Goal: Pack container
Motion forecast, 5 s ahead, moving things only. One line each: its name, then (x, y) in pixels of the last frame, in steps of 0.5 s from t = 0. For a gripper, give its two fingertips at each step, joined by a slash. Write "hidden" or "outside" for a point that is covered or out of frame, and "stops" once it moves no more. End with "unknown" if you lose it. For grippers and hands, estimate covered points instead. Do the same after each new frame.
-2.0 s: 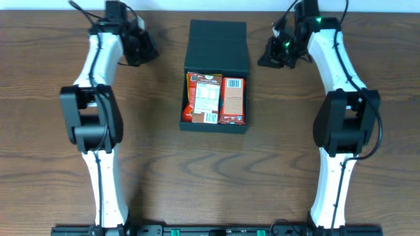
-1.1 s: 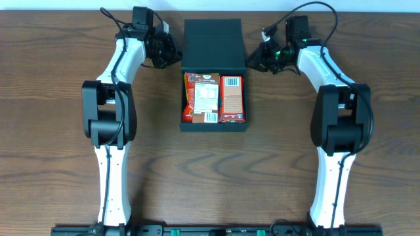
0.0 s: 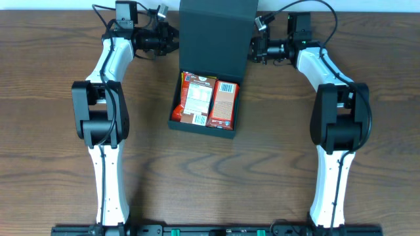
dark green box with hinged lid: (211, 66) (210, 68) (205, 95) (204, 107) stops
robot's left gripper: (190, 39)/(190, 39) (191, 38)/(191, 38) (191, 30)/(191, 30) (184, 43)/(184, 43) (170, 49)/(170, 49) (124, 28)/(125, 27) (146, 31)/(147, 32) (168, 57)/(169, 57) (200, 83)/(200, 83) (213, 101)/(213, 101) (213, 103)/(213, 104)
robot's right gripper: (233, 50)/(233, 50) (220, 42)/(220, 42) (211, 36)/(211, 36) (210, 34)/(210, 34) (223, 45)/(223, 45) (252, 36)/(252, 36) (285, 49)/(285, 49) (295, 91)/(295, 91) (250, 134)/(250, 134) (240, 142)/(240, 142) (225, 143)/(225, 143)

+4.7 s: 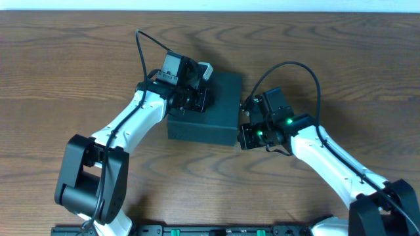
robot's left gripper: (213, 102)/(213, 102) (213, 103)/(213, 103) (212, 103)/(213, 104) (212, 103)/(213, 103) (176, 84)/(177, 84) (128, 76)/(133, 76) (118, 89)/(147, 86) (117, 90)/(146, 86) (84, 96)/(121, 92) (89, 140)/(124, 134) (100, 154)/(132, 148)
robot's right gripper: (238, 139)/(238, 139) (220, 144)/(220, 144) (218, 142)/(218, 142) (220, 138)/(220, 138) (246, 114)/(246, 114) (304, 124)/(325, 131) (292, 128)/(327, 138) stops

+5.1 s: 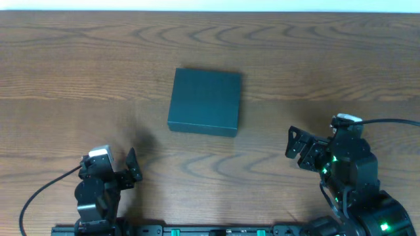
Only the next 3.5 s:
robot's right gripper: (292, 128)/(326, 138) (292, 128)/(326, 138) (292, 128)/(326, 138) (292, 128)/(326, 138) (303, 139)/(342, 141) (289, 153)/(324, 153) (280, 159)/(313, 157) (280, 160)/(313, 157)

